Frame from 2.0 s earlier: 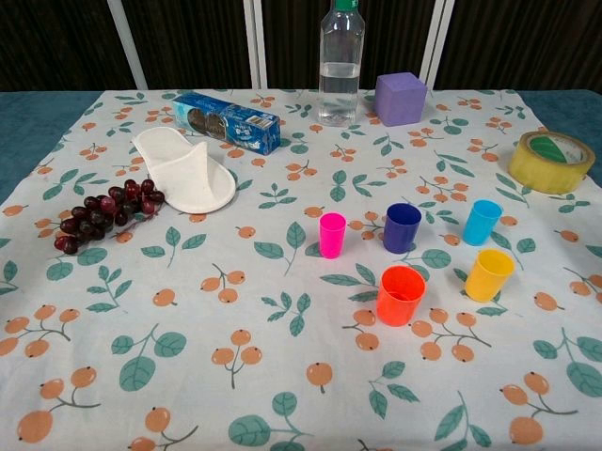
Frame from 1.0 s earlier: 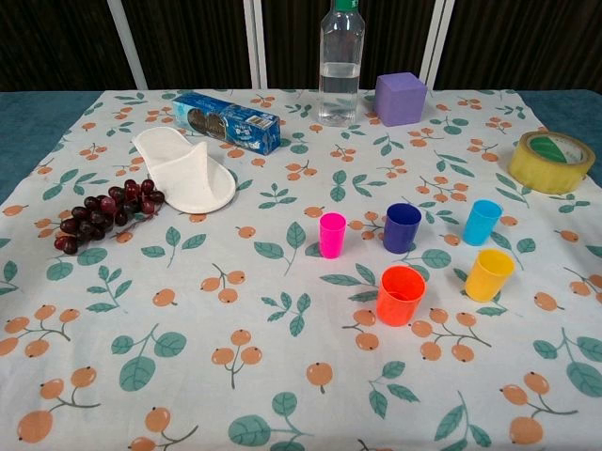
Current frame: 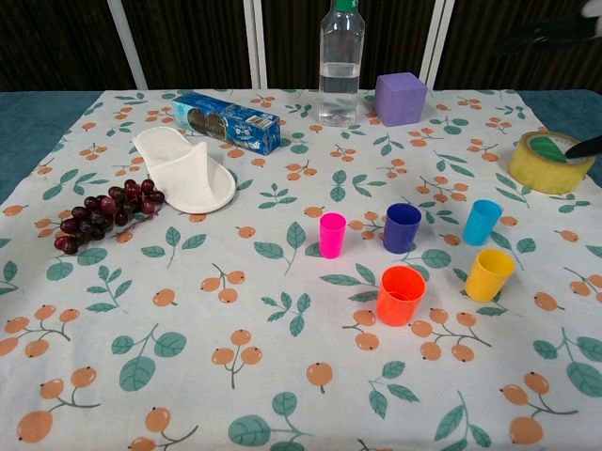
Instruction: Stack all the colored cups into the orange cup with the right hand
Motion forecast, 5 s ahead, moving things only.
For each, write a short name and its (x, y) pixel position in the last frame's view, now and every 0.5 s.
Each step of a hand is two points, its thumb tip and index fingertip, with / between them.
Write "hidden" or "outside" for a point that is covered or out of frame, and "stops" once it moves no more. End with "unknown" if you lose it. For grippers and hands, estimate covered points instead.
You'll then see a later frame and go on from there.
dark blue cup: (402, 228) (402, 228) (402, 228) (402, 228) (402, 228) (402, 228) (399, 223) (408, 194) (438, 221) (417, 250) (414, 263)
silver and black robot hand: (566, 155)/(497, 51) (446, 202)/(404, 145) (417, 213)/(388, 172) (412, 225)/(388, 187) (408, 226)/(387, 196) (407, 228)/(392, 202) (406, 223)/(391, 198) (418, 194)/(400, 166) (453, 225)/(426, 190) (432, 257)/(405, 220) (427, 271)/(401, 235)

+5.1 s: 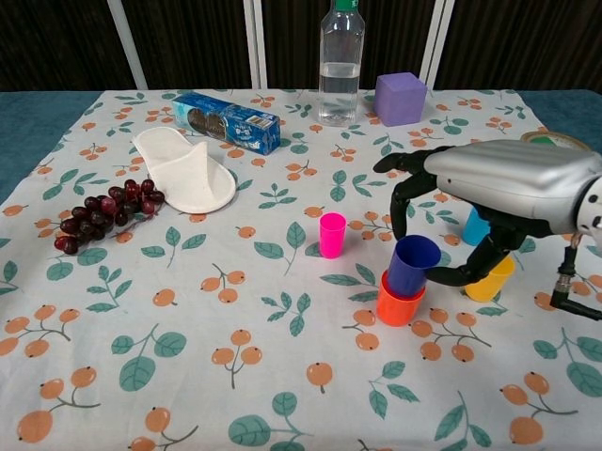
dark blue cup: (413, 266) (405, 284) (401, 294) stops
silver and black robot hand: (426, 273)/(400, 238) (432, 286)/(384, 216) (453, 259)/(393, 164) (493, 231)/(435, 139) (518, 252)/(460, 166) (523, 273)/(473, 206) (523, 279)/(483, 230) (516, 280)/(481, 238) (506, 282)/(476, 244) (503, 282)/(479, 249) (501, 280)/(481, 249)

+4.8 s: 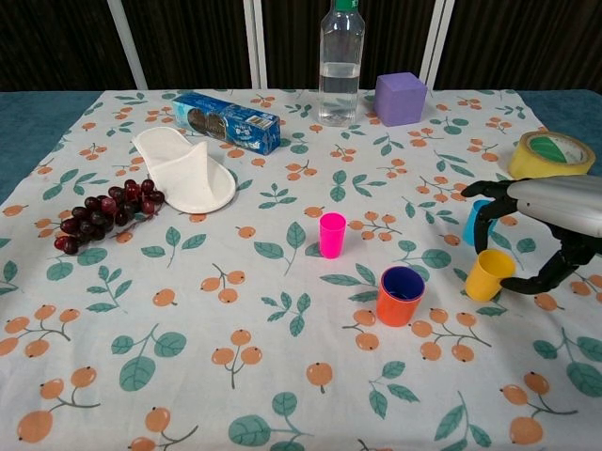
yellow cup: (489, 275) (487, 269) (464, 243) (421, 247) (415, 262) (418, 274) (401, 293) stops
silver and black robot hand: (501, 283)/(481, 252) (499, 276)/(481, 245) (479, 249)/(456, 215) (436, 254)/(412, 219) (429, 269)/(406, 235) (431, 282)/(407, 248) (449, 273)/(388, 179) (489, 189)/(449, 121) (499, 207)/(466, 159) (502, 222)/(477, 188) (496, 228)/(477, 200)

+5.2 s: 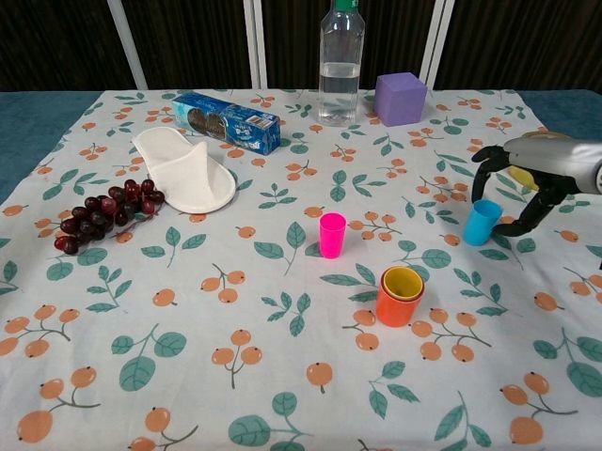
light blue cup: (482, 223) (482, 223) (481, 223) (474, 209) (482, 229) (460, 258) (433, 266) (419, 267) (408, 278) (401, 292) (401, 292)
silver and black robot hand: (493, 228)/(476, 202) (488, 225)/(476, 202) (486, 225)/(477, 201) (481, 210)/(470, 186) (495, 237)/(476, 203) (473, 268)/(453, 231) (445, 275)/(428, 238) (430, 276)/(413, 241) (424, 281)/(394, 220) (417, 261)/(371, 168) (389, 224)/(354, 156)

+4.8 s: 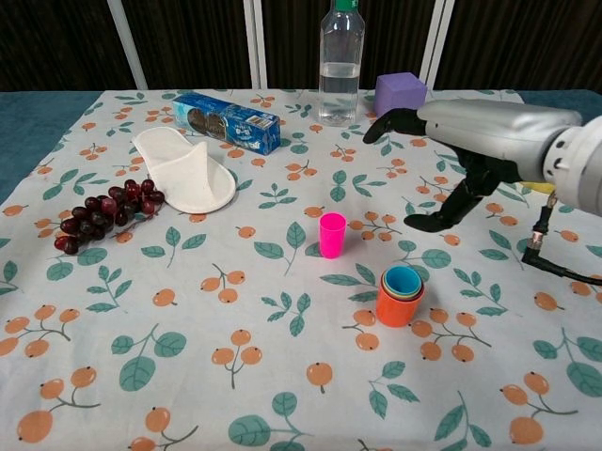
pink cup: (332, 235) (332, 235) (332, 235) (332, 235) (332, 235) (332, 231) (349, 223) (394, 232) (422, 259) (412, 270) (402, 292)
silver and black robot hand: (405, 221)/(365, 141) (364, 228)/(339, 178) (353, 238)/(337, 204) (340, 235)/(329, 210) (334, 235)/(326, 212) (331, 231)/(324, 210) (350, 223)/(341, 200) (401, 234)/(385, 207) (432, 264)/(415, 235) (420, 273)/(404, 246) (444, 292)/(392, 198)

